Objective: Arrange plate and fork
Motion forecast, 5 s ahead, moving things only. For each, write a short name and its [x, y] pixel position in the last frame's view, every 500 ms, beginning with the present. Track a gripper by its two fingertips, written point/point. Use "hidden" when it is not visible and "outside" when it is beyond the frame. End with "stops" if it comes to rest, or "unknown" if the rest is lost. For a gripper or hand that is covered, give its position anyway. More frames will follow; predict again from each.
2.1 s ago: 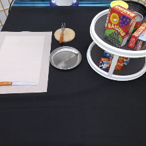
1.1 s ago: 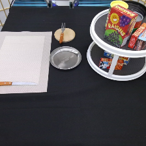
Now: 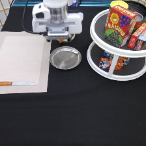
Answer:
round metal plate: [66, 58] [66, 58] [66, 58] [65, 58] [60, 60] [53, 60] [45, 60] [36, 59] [26, 58] [20, 57] [19, 58]
gripper: [50, 41]/[67, 41] [55, 51]/[70, 50] [55, 58]/[71, 57] [54, 62]/[69, 61] [50, 62]/[65, 62] [43, 61]/[58, 61] [34, 59]/[49, 61] [26, 58]/[41, 60] [16, 56]/[31, 59] [10, 55]/[24, 59] [10, 55]/[24, 58]

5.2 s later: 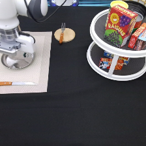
round wooden coaster: [65, 35] [65, 35] [65, 35] [65, 35] [65, 35] [65, 35] [65, 35] [65, 35] [65, 35] [67, 35] [69, 34]
gripper: [10, 53]/[25, 57] [17, 43]/[33, 46] [32, 39]/[47, 40] [46, 37]/[62, 37] [58, 31]/[73, 30] [55, 29]/[70, 28] [56, 33]/[70, 33] [57, 34]/[71, 34] [58, 35]/[71, 35] [59, 35]/[69, 35] [63, 35]/[65, 35]

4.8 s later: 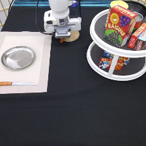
fork with wooden handle: [63, 33] [64, 33] [59, 29] [54, 26] [46, 26] [39, 25] [38, 26] [35, 27] [30, 26] [27, 28] [25, 33]
gripper: [62, 35]/[66, 35] [63, 35]/[65, 35] [59, 29]/[61, 29] [51, 28]/[54, 28] [43, 28]/[45, 28] [35, 27]/[37, 27] [34, 27]/[36, 28] [33, 28]/[35, 29] [27, 27]/[28, 28] [25, 28]/[25, 29] [23, 32]/[23, 34]

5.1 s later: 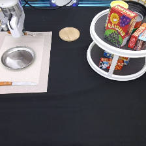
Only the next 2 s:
fork with wooden handle: [25, 34] [26, 36] [26, 36] stops
gripper: [24, 33]/[23, 35] [24, 35]/[24, 37] [24, 36]/[24, 37] [24, 33]/[23, 39] [22, 23]/[20, 32]

